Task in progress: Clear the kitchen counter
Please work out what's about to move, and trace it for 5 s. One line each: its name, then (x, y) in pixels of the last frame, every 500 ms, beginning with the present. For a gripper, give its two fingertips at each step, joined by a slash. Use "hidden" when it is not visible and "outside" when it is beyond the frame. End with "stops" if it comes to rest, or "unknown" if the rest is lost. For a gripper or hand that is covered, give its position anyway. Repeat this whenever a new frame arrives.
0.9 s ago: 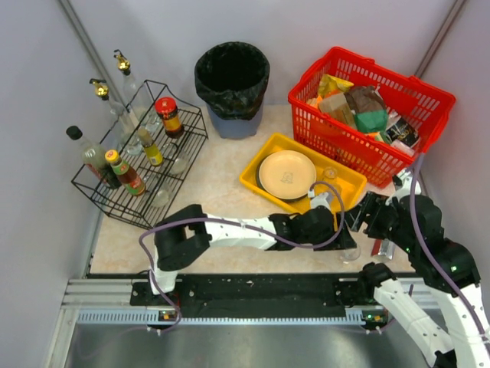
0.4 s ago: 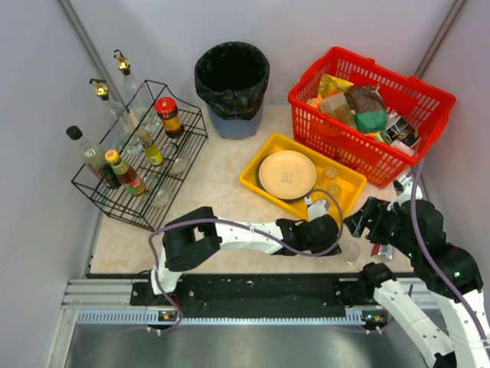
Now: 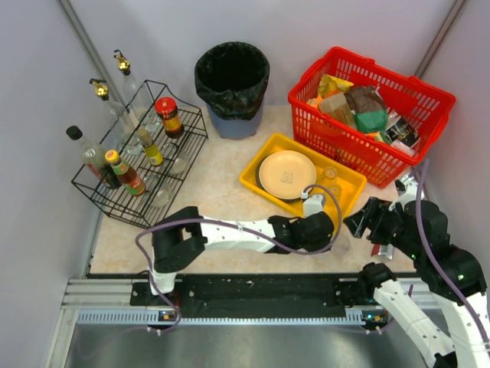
clear drinking glass: (339, 245) (327, 208) (324, 210) (321, 208) (321, 203) (320, 199) (320, 196) (325, 197) hidden hidden (320, 205)
robot's left gripper: (330, 244)/(330, 244) (311, 208)/(311, 208) (308, 208)/(308, 208) (307, 203)/(307, 203) (306, 200)/(306, 200) (305, 198)/(305, 198) (281, 200)/(286, 199) (228, 208)/(246, 205) (222, 210)/(241, 208) (217, 210)/(237, 208) (212, 217)/(234, 219)
robot's right gripper: (346, 218)/(366, 222) (337, 214)/(356, 215) (330, 197)/(344, 195) (321, 202)/(325, 201) (324, 204)/(325, 202) (323, 198)/(324, 197) (317, 191)/(321, 192) (321, 200)/(332, 204) (323, 200)/(335, 204) (317, 206)/(330, 209) (311, 202)/(334, 206)

